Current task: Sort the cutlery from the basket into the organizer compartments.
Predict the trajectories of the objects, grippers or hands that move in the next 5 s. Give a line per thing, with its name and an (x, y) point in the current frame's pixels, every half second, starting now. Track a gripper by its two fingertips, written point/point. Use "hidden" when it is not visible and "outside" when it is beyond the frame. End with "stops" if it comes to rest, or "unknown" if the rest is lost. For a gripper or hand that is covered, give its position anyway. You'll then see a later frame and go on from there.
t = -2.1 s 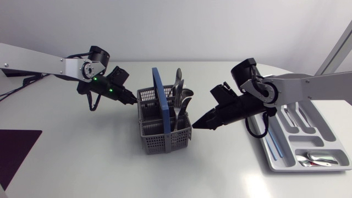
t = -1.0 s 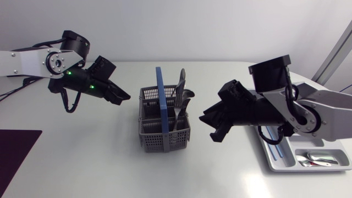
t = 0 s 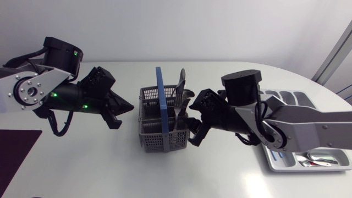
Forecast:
steel table knife: (178, 120) (178, 120) (178, 120) (177, 119) (180, 116) (187, 104) (210, 88) (247, 82) (284, 82) (319, 93) (332, 104)
steel fork: (176, 125) (176, 125) (176, 125) (175, 125) (176, 125) (180, 122) (184, 118) stops
robot's left gripper: (133, 112)/(134, 112) (134, 111)/(134, 111) (134, 111)/(134, 111) (133, 110)/(134, 111) (133, 110)/(133, 110) (133, 108)/(133, 108) (133, 108)/(134, 109) (135, 109)/(135, 110) (139, 112)/(139, 113) (140, 113)/(140, 113) (142, 114)/(142, 114)
robot's right gripper: (182, 120)/(190, 108) (180, 116)/(186, 108) (181, 115)/(183, 111) (180, 113)/(180, 113) (183, 106)/(183, 106) (192, 93)/(192, 93) (194, 94)/(194, 94) (224, 85)/(224, 85) (288, 85)/(288, 85) (322, 91)/(322, 91) (331, 101)/(331, 101)

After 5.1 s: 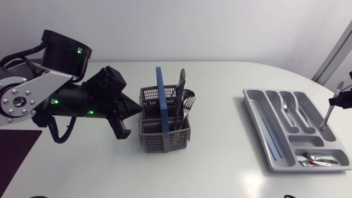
steel table knife: (332, 106) (328, 110) (317, 114) (316, 116) stops
steel fork: (184, 118) (184, 118) (184, 118) (184, 118) (184, 118) (184, 118) (184, 118) (184, 118) (183, 118) (183, 115) (192, 104)
robot's left gripper: (142, 114)/(142, 114) (143, 114)/(143, 115) (142, 116)/(143, 116) (142, 115)/(143, 115) (146, 116)/(147, 117) (148, 118)/(148, 118) (149, 117)/(149, 118) (149, 116)/(150, 117) (148, 115)/(149, 115) stops
robot's right gripper: (331, 104)/(331, 104) (326, 110)/(326, 110) (313, 110)/(313, 110) (307, 111)/(313, 111) (275, 94)/(285, 90) (225, 105)/(232, 99) (199, 112)/(205, 104) (190, 111)/(196, 103) (185, 110)/(190, 104) (182, 108)/(183, 107) (187, 97)/(187, 97)

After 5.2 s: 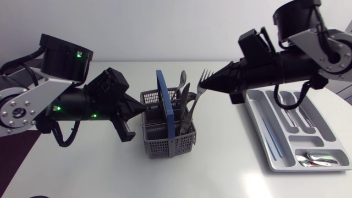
steel fork: (196, 100) (235, 92) (282, 92) (311, 98) (312, 105) (305, 109) (295, 112) (290, 114) stops
robot's right gripper: (199, 86)/(199, 86) (240, 71)/(240, 71) (288, 81)/(288, 81) (318, 87)/(318, 87) (318, 91)/(318, 91) (301, 99)/(301, 99) (293, 100)/(294, 99) (294, 92)/(301, 88) (241, 102)/(248, 93) (200, 112)/(208, 103) (185, 121)/(193, 113)

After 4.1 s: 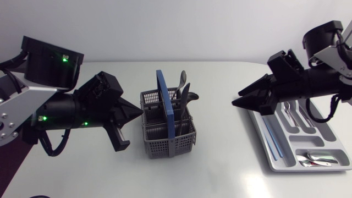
long dark steel knife: (183, 112) (183, 112) (183, 112) (183, 112) (183, 112) (181, 112) (180, 105) (233, 84) (285, 75) (328, 87) (336, 97)
robot's right gripper: (230, 105)/(237, 95) (195, 113)/(203, 103) (184, 122)/(192, 115) (183, 119)/(189, 114) (178, 117)/(185, 112) (177, 117)/(179, 116) (177, 108)/(177, 108) (211, 70)/(211, 70) (280, 75)/(280, 75) (327, 86)/(328, 86) (331, 103)/(331, 103)

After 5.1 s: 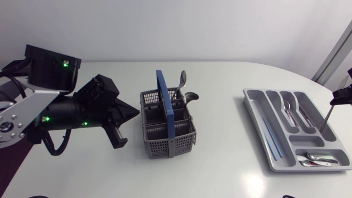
grey cutlery basket with blue handle: (167, 121) (167, 121) (167, 121) (167, 121) (167, 121) (165, 122) (157, 125) stops
long dark steel knife: (335, 100) (326, 107) (317, 114) (313, 117) (313, 117) (313, 117) hidden hidden (313, 117) stops
round steel soup spoon: (185, 106) (185, 106) (185, 106) (185, 106) (185, 106) (185, 106) hidden hidden (180, 118) (180, 118) (176, 121)
oval steel spoon: (178, 90) (178, 90) (178, 90) (178, 90) (178, 90) (180, 92) (188, 101) (189, 102) (190, 103) (191, 103) (194, 107)
robot's left gripper: (139, 117)/(139, 118) (139, 117)/(140, 118) (139, 118)/(139, 119) (130, 112)/(130, 113) (132, 102)/(132, 102) (146, 98)/(146, 98) (158, 97)/(158, 97) (129, 98)/(129, 98) (115, 148)/(115, 148) (128, 152)/(128, 152) (130, 147)/(130, 147)
robot's right gripper: (330, 105)/(330, 105) (315, 113)/(315, 113) (311, 109)/(316, 109) (273, 98)/(283, 95) (213, 112)/(215, 111) (193, 131)/(193, 131) (178, 144)/(178, 144) (217, 108)/(217, 108) (201, 99)/(201, 99) (191, 104)/(191, 104) (191, 114)/(191, 114)

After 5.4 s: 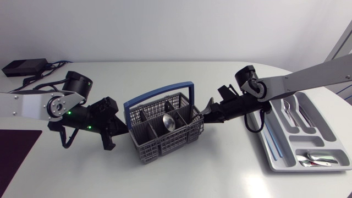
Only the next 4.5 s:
round steel soup spoon: (169, 125) (161, 125) (158, 125) (158, 125) (158, 125) (158, 125) (160, 125) (161, 119) (166, 111) (172, 106)
oval steel spoon: (200, 115) (199, 127) (199, 132) (199, 133) (199, 133) (199, 133) (199, 133) (196, 132) stops
robot's left gripper: (131, 135)/(131, 135) (136, 119)/(136, 119) (126, 110)/(126, 110) (125, 117)/(125, 117) (141, 122)/(142, 124) (148, 121)/(151, 123) (155, 124)/(158, 126) (163, 122)/(163, 122) (158, 98)/(158, 98) (169, 116)/(169, 116)
robot's right gripper: (197, 122)/(197, 122) (198, 131)/(198, 131) (209, 121)/(210, 121) (224, 114)/(228, 112) (226, 115)/(230, 113) (229, 116)/(234, 113) (231, 116)/(235, 113) (233, 116)/(237, 113) (232, 115)/(237, 111) (219, 123)/(227, 105)

